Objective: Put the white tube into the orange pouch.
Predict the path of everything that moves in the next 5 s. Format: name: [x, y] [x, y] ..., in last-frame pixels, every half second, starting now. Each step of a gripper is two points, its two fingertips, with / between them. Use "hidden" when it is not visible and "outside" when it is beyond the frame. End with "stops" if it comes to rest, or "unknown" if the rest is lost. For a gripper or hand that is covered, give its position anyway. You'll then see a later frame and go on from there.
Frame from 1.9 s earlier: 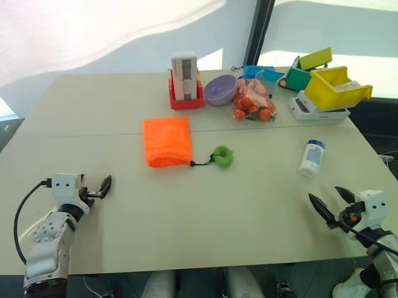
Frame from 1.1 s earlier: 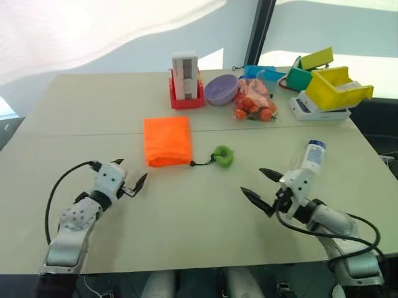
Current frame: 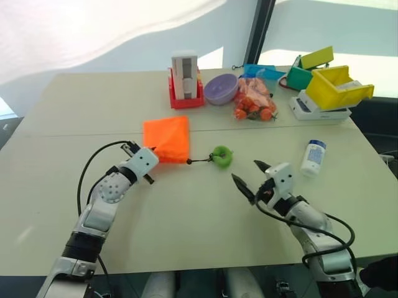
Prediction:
orange drawstring pouch: [167, 140] [168, 143] [168, 144] [167, 144] [167, 145] [167, 147] [166, 147] [164, 154] [163, 159] [159, 167] [147, 173]
white tube with blue cap: [312, 158] [311, 158] [311, 156] [242, 166] [210, 172] [192, 177] [189, 173] [181, 166] [175, 166] [171, 171] [155, 180]
green plush ring: [222, 156] [221, 156] [221, 156] [221, 156] [221, 156] [221, 156] [220, 155] [215, 157] [212, 157] [202, 157] [192, 163]
left gripper: [154, 147]/[157, 150] [158, 156]/[161, 159] [159, 158]/[162, 161] [162, 161]/[164, 163] [166, 164]/[168, 166] [170, 167]/[172, 169] [173, 167]/[174, 169] [177, 176]/[179, 178] [179, 182]/[181, 184] [177, 193]/[178, 194] [149, 199]/[151, 201]
right gripper: [231, 173]/[254, 160] [287, 162]/[313, 161] [301, 161]/[321, 162] [243, 179]/[258, 170] [214, 187]/[227, 173] [197, 190]/[207, 176] [192, 185]/[202, 171] [182, 177]/[189, 162] [178, 175]/[184, 159] [174, 182]/[181, 158] [188, 184]/[199, 159]

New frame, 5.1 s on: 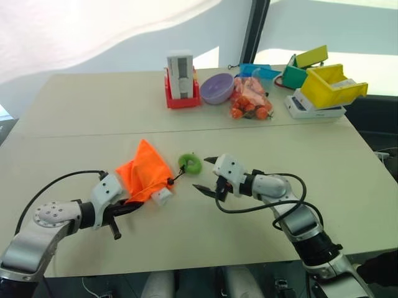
orange drawstring pouch: [144, 174] [146, 171] [146, 169] [146, 168] [147, 168] [148, 169] [150, 169] [153, 166] stops
green plush ring: [190, 164] [191, 165] [188, 164] [188, 164] [190, 164] [196, 162] [203, 160] [217, 151] [218, 144] [213, 136] [212, 138]
left gripper: [142, 201]/[144, 202] [145, 196]/[147, 197] [148, 192]/[150, 194] [149, 192]/[151, 194] [152, 195]/[154, 196] [147, 189]/[152, 193] [144, 176]/[151, 184] [146, 163]/[155, 173] [165, 156]/[176, 172] [172, 152]/[184, 174] [177, 149]/[193, 172]
right gripper: [192, 184]/[203, 159] [185, 184]/[196, 158] [177, 189]/[179, 188] [169, 192]/[170, 191] [157, 183]/[159, 180] [179, 178]/[182, 175] [196, 171]/[199, 168] [218, 158]/[220, 156] [220, 152]/[222, 149] [215, 145]/[217, 141] [214, 148]/[216, 144]

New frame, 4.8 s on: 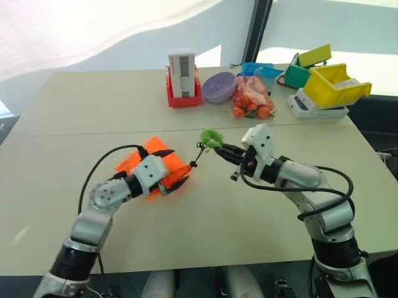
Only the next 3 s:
green plush ring: [211, 138] [213, 137] [214, 138] [213, 141] [214, 141] [226, 139] [234, 141]
left gripper: [175, 150]/[189, 176] [179, 146]/[198, 167] [185, 145]/[204, 162] [192, 151]/[204, 160] [193, 158]/[198, 162] [183, 167]/[189, 171] [174, 172]/[185, 183]
right gripper: [213, 148]/[216, 144] [215, 147]/[217, 143] [216, 147]/[218, 143] [215, 150]/[217, 146] [216, 150]/[218, 146] [229, 145]/[231, 141] [236, 147]/[239, 140]

